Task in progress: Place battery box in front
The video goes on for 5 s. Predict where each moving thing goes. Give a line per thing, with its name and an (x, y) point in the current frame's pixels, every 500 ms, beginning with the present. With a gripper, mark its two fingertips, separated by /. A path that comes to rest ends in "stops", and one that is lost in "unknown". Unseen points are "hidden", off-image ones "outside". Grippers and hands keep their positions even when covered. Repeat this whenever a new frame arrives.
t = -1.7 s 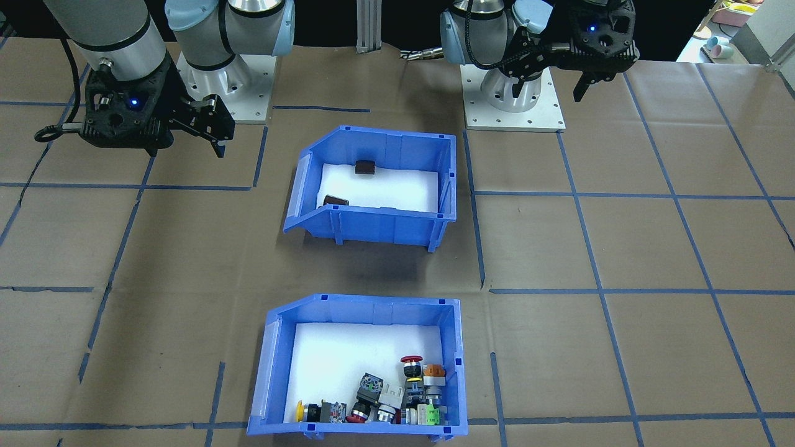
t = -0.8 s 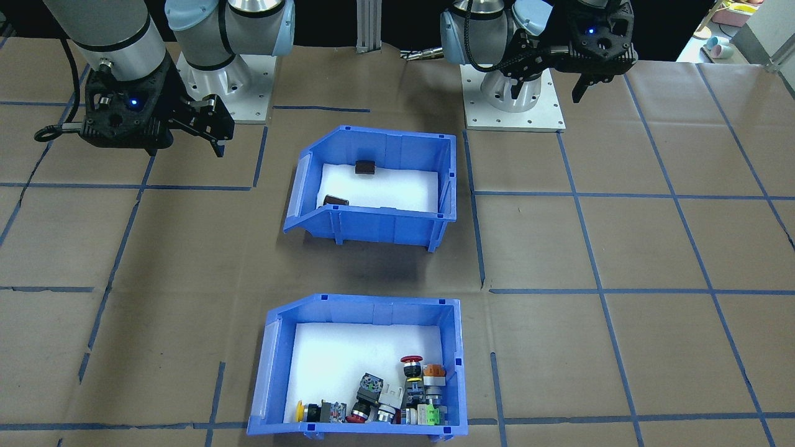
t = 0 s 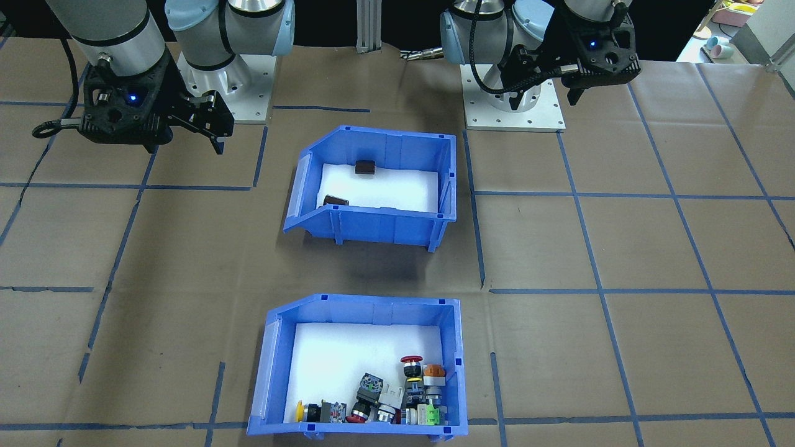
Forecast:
blue bin with colourful push buttons: (359, 366) (359, 366) (359, 366) (359, 366) (359, 366) (359, 366) (359, 366) (357, 361) (356, 357) (323, 363) (264, 373)
left gripper: (220, 153)/(152, 153) (231, 191)/(188, 187) (242, 229)/(225, 220) (254, 267)/(261, 254) (297, 292)/(304, 278) (343, 316)/(347, 301) (384, 336)/(386, 321) (386, 330)/(388, 317) (388, 324)/(389, 312) (357, 326)/(359, 315) (297, 330)/(299, 319)
right gripper: (573, 104)/(514, 108) (556, 103)/(499, 106) (540, 101)/(484, 103) (523, 99)/(468, 101) (484, 113)/(448, 111) (442, 129)/(427, 122) (405, 143)/(409, 132) (404, 144)/(407, 134) (403, 145)/(406, 137) (398, 148)/(400, 140) (396, 155)/(398, 147)

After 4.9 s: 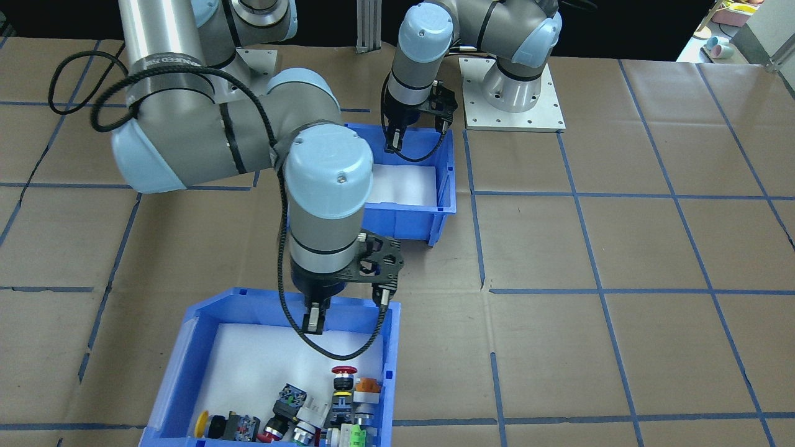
blue bin with black batteries: (371, 184) (401, 204) (430, 224) (428, 264) (389, 325) (366, 356) (358, 356) (350, 357) stops
blue bin with colourful push buttons: (276, 375) (207, 362) (137, 348) (103, 326) (107, 292) (115, 265) (126, 245) (138, 224) (158, 209) (196, 201) (244, 190)
left gripper: (312, 333)/(314, 322) (226, 319)/(230, 309) (141, 306)/(146, 296) (97, 285)/(103, 275) (100, 254)/(106, 245) (110, 227)/(115, 219) (126, 206)/(130, 198) (141, 184)/(145, 176) (165, 168)/(169, 161) (207, 158)/(210, 152) (262, 148)/(265, 142)
right gripper: (391, 151)/(394, 144) (417, 169)/(419, 161) (442, 186)/(445, 178) (443, 225)/(445, 217) (415, 288)/(417, 279) (401, 316)/(403, 305) (400, 309)/(403, 297) (399, 303)/(403, 289) (422, 272)/(428, 257) (478, 205)/(475, 193) (532, 132)/(484, 131)

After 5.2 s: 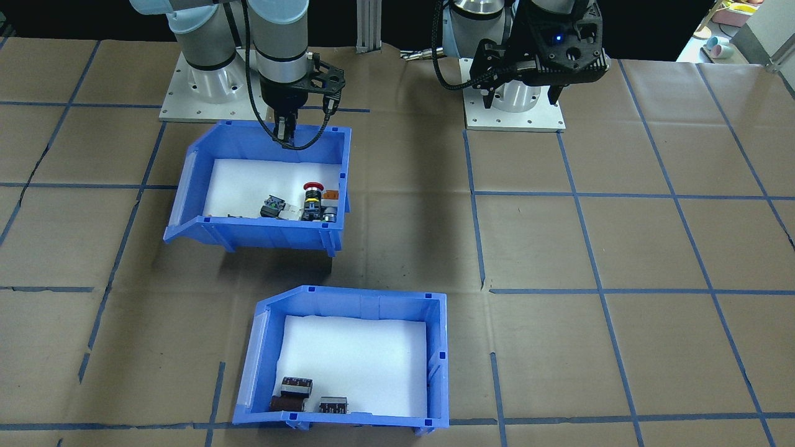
blue bin with colourful push buttons: (262, 186) (285, 189) (307, 193) (330, 196) stops
left gripper: (283, 144)/(286, 138) (305, 149)/(307, 143) (327, 154)/(328, 147) (348, 159)/(350, 152) (350, 168)/(352, 154) (319, 171)/(303, 164) (278, 173)/(241, 177) (238, 175)/(179, 190) (223, 170)/(156, 184) (218, 163)/(151, 170) (213, 156)/(145, 157)

